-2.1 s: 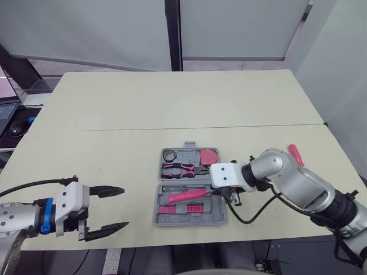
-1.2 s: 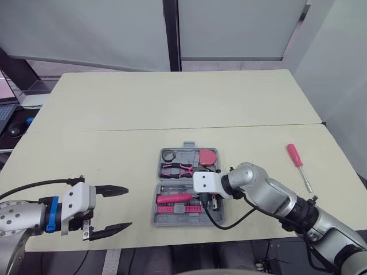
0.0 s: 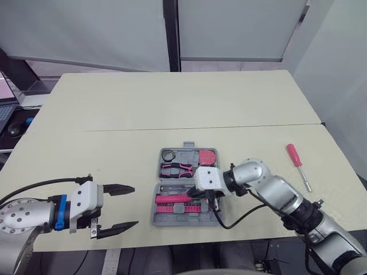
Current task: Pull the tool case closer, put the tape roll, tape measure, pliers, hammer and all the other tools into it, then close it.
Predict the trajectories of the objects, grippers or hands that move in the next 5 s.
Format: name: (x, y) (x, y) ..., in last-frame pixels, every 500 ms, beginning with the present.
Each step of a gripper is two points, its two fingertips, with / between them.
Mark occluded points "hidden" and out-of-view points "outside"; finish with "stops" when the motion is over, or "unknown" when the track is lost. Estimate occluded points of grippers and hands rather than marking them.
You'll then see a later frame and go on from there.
left gripper: (135, 190)/(139, 222) (136, 190)/(140, 221) (133, 184)/(140, 213) (84, 184)/(104, 198) (67, 190)/(92, 197) (60, 194)/(87, 199) (63, 188)/(88, 196) (92, 170)/(113, 186) (149, 154)/(161, 181) (168, 155)/(178, 184) (170, 156)/(179, 185)
right gripper: (187, 192)/(188, 195) (187, 197)/(188, 200) (182, 179)/(183, 182) (283, 162)/(287, 161) (310, 177)/(325, 172) (319, 190)/(342, 182) (321, 187)/(343, 179) (315, 180)/(337, 172) (300, 170)/(321, 161) (293, 166)/(310, 159) (298, 166)/(305, 162)

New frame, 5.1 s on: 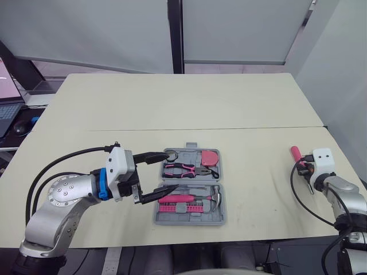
pink-handled screwdriver: (302, 167) (301, 166) (290, 160) (266, 173) (229, 198) (193, 216) (187, 217) stops
left gripper: (170, 156)/(179, 184) (159, 154)/(171, 180) (141, 160)/(154, 185) (122, 181)/(134, 207) (121, 199)/(129, 228) (126, 208)/(132, 240) (126, 208)/(131, 240) (126, 207)/(131, 239) (127, 207)/(132, 239) (127, 207)/(132, 238) (122, 197)/(132, 223)
right gripper: (299, 167)/(304, 163) (297, 164)/(303, 161) (284, 160)/(290, 155) (262, 176)/(263, 168) (227, 202)/(226, 194) (192, 221)/(192, 213) (184, 221)/(184, 213) (181, 221)/(181, 213) (176, 224)/(175, 205) (181, 216)/(181, 213) (181, 206)/(181, 203)

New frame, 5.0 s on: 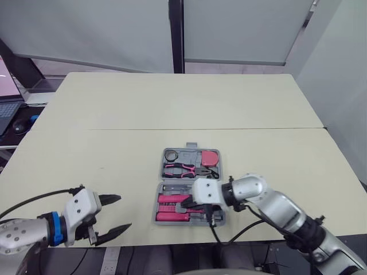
pink-handled hammer: (189, 198) (189, 198) (189, 198) (189, 198) (190, 203) (192, 209) (192, 212) stops
pink-handled screwdriver: (186, 218) (186, 218) (186, 218) (186, 218) (187, 222) (191, 230) (192, 233) stops
gray plastic tool case: (190, 187) (190, 187) (190, 187) (190, 187) (191, 191) (193, 198) (193, 201) stops
left gripper: (122, 197)/(132, 223) (132, 184)/(135, 190) (153, 176)/(153, 179) (160, 178)/(161, 180) (164, 183)/(164, 185) (164, 191)/(165, 193) (165, 195)/(165, 196) (165, 194)/(165, 196) (158, 193)/(159, 195) (160, 191)/(160, 193) (164, 189)/(165, 191)
right gripper: (181, 206)/(181, 203) (231, 180)/(231, 178) (222, 181)/(222, 179) (219, 183)/(220, 181) (218, 186)/(219, 184) (220, 190)/(220, 188) (220, 192)/(221, 191) (221, 193)/(221, 192) (229, 190)/(230, 188) (240, 185)/(241, 182) (250, 178)/(251, 176)

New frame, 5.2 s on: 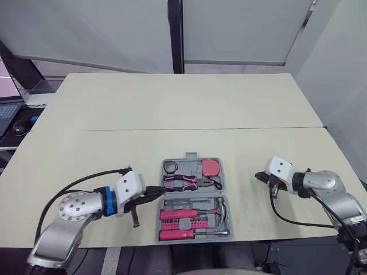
gray plastic tool case: (193, 201) (193, 201) (193, 201) (193, 201) (193, 201) (193, 201) (191, 201) (189, 200) (188, 201) (189, 205) (193, 216)
left gripper: (166, 188)/(166, 191) (189, 212)/(189, 215) (186, 221)/(186, 223) (188, 223)/(187, 226) (189, 224)/(189, 227) (190, 224)/(190, 227) (189, 225)/(188, 228) (187, 225)/(187, 228) (180, 226)/(180, 229) (164, 227)/(164, 230) (139, 227)/(139, 229)
right gripper: (255, 176)/(256, 174) (253, 182)/(255, 180) (253, 182)/(255, 180) (248, 180)/(249, 177) (234, 176)/(240, 171) (217, 171)/(229, 165) (206, 169)/(217, 163) (196, 167)/(205, 161) (195, 172)/(202, 160) (208, 186)/(210, 163) (244, 211)/(236, 183)

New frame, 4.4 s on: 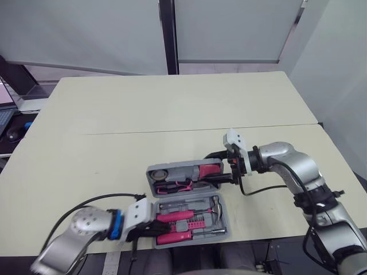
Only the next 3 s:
gray plastic tool case: (189, 203) (193, 215) (194, 219) stops
left gripper: (171, 226)/(171, 230) (137, 229)/(137, 231) (147, 219)/(148, 222) (157, 213)/(157, 215) (138, 206)/(139, 208) (120, 198)/(120, 200) (109, 194)/(110, 195)
right gripper: (199, 179)/(204, 159) (243, 211)/(235, 181) (247, 209)/(242, 190) (232, 218)/(231, 215) (248, 205)/(248, 202) (265, 191)/(264, 188) (275, 183)/(274, 180)

